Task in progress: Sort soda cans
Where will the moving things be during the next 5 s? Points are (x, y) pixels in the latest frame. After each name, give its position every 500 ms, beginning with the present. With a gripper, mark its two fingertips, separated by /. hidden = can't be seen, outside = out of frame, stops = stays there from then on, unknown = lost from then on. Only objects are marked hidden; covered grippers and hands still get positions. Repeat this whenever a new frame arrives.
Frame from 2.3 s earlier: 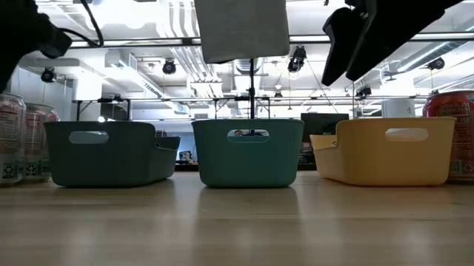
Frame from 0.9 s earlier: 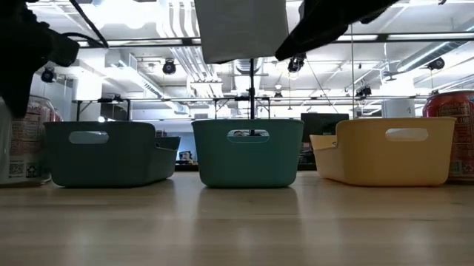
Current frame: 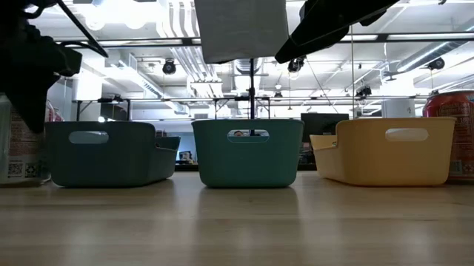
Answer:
silver Diet Coke can: (16, 140) (46, 86) (76, 31) (105, 66) (134, 103) (139, 126) (141, 133) (140, 136) (139, 140) stops
left gripper: (39, 134)/(19, 130) (63, 75)/(43, 74) (87, 16)/(67, 18) (115, 54)/(96, 53) (144, 95)/(127, 90) (149, 119)/(135, 114) (153, 127)/(138, 122) (150, 128)/(135, 122) (147, 128)/(132, 122) (135, 125)/(122, 119) (90, 104)/(83, 99)
right gripper: (276, 58)/(280, 63) (265, 35)/(269, 51) (254, 13)/(258, 40) (214, 26)/(231, 47) (183, 40)/(207, 57) (184, 64)/(208, 76) (187, 75)/(210, 84) (190, 80)/(213, 89) (193, 86)/(216, 94) (195, 89)/(218, 97) (192, 82)/(215, 93)

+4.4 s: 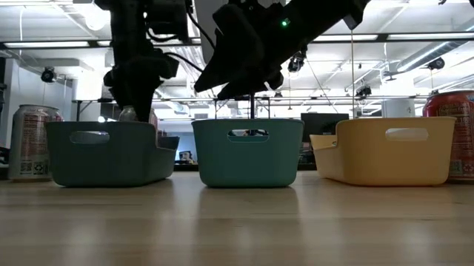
silver Diet Coke can: (36, 143) (36, 143) (36, 143) (36, 143) (39, 142) (40, 137) (41, 132) (60, 100) (91, 62) (98, 81) (103, 109)
left gripper: (144, 129)/(130, 123) (99, 108)/(91, 103) (60, 97)/(55, 91) (44, 117)/(34, 112) (52, 130)/(40, 124) (47, 127)/(38, 120) (42, 124)/(37, 116) (57, 91)/(50, 85) (86, 48)/(76, 48) (93, 69)/(86, 66) (102, 100)/(94, 95)
right gripper: (196, 90)/(218, 98) (192, 84)/(215, 94) (189, 77)/(212, 90) (185, 69)/(209, 85) (184, 69)/(208, 84) (186, 71)/(209, 85) (187, 72)/(210, 86) (187, 72)/(210, 86) (187, 73)/(210, 87) (188, 75)/(210, 88) (189, 77)/(210, 89)

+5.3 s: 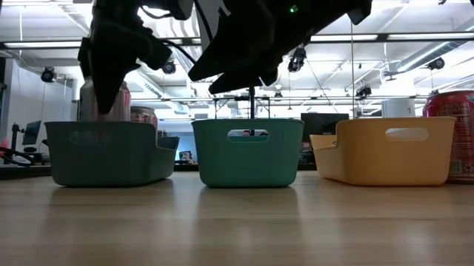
silver Diet Coke can: (104, 122) (117, 138) (114, 139) (118, 139) stops
orange-red soda can: (454, 137) (454, 137) (454, 137) (454, 137) (454, 137) (454, 137) (454, 137) (454, 137) (454, 137) (454, 137) (458, 117)
left gripper: (104, 115)/(98, 109) (112, 125)/(100, 110) (110, 122)/(99, 109) (128, 72)/(138, 62) outside outside (242, 2)/(238, 7) (256, 18)/(247, 43) (262, 48)/(249, 68) (264, 50)/(253, 73) (263, 52)/(251, 74)
right gripper: (190, 79)/(210, 92) (190, 79)/(210, 93) (190, 80)/(210, 93) (199, 84)/(218, 92) (267, 31)/(273, 49) (365, 57)/(369, 55) (425, 75)/(443, 69) (439, 94)/(459, 87) (446, 107)/(465, 106) (446, 120)/(460, 124) (449, 100)/(461, 106)

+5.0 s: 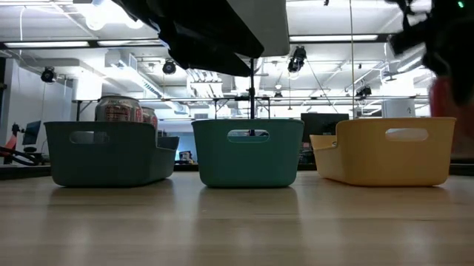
orange-red soda can: (458, 117) (360, 50) (277, 83) (251, 128) (249, 141) stops
left gripper: (263, 52)/(251, 74) (256, 42)/(245, 64) (205, 16)/(205, 42) (181, 22)/(189, 44) (177, 28)/(183, 48) (179, 29)/(185, 49) (180, 30)/(186, 49) (181, 32)/(187, 50) (184, 36)/(188, 53) (188, 45)/(191, 59) (193, 54)/(194, 66)
right gripper: (449, 100)/(461, 106) (370, 34)/(361, 35) (281, 69)/(279, 74) (251, 111)/(252, 117) (249, 121)/(249, 129) (256, 114)/(259, 123) (330, 102)/(342, 104) (403, 90)/(424, 85) (451, 86)/(473, 78) (461, 93)/(473, 87) (470, 100)/(473, 96)

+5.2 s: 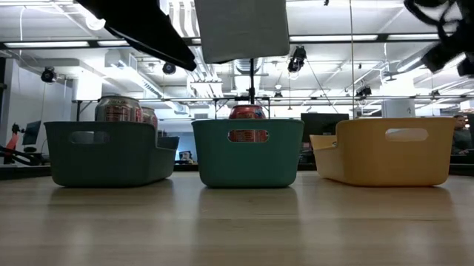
orange-red soda can: hidden (440, 27) (327, 43) (269, 83) (259, 105) (257, 122) (256, 127) (255, 132) (254, 138) stops
left gripper: (195, 58)/(195, 69) (197, 55)/(197, 67) (199, 52)/(199, 65) (178, 62)/(177, 74) (156, 74)/(156, 84) (154, 76)/(156, 85) (154, 76)/(156, 84) (153, 76)/(156, 84) (154, 76)/(156, 84) (159, 80)/(161, 86) (168, 94)/(172, 94)
right gripper: (473, 103)/(473, 100) (453, 0)/(468, 0) (342, 22)/(346, 23) (284, 60)/(283, 65) (278, 81)/(260, 86) (272, 99)/(252, 106) (270, 104)/(249, 111) (269, 107)/(248, 113) (268, 96)/(248, 93) (264, 81)/(247, 64) outside

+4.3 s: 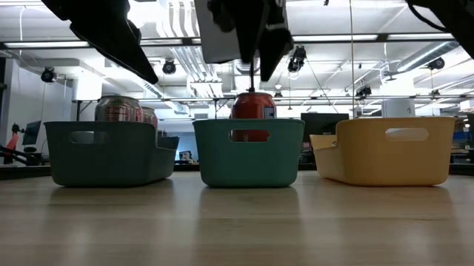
blue and white can: hidden hidden hidden hidden hidden hidden hidden hidden (447, 41) (376, 72) (364, 120)
left gripper: (155, 75)/(156, 83) (165, 89)/(167, 91) (174, 103)/(178, 98) (195, 93)/(200, 87) (209, 89)/(214, 82) (212, 89)/(217, 82) (211, 89)/(216, 83) (211, 89)/(217, 82) (212, 89)/(217, 82) (213, 87)/(218, 81) (214, 84)/(219, 78)
right gripper: (264, 81)/(247, 64) outside outside outside outside outside outside outside (453, 15)/(467, 13) (379, 56)/(383, 61) (363, 103)/(373, 109)

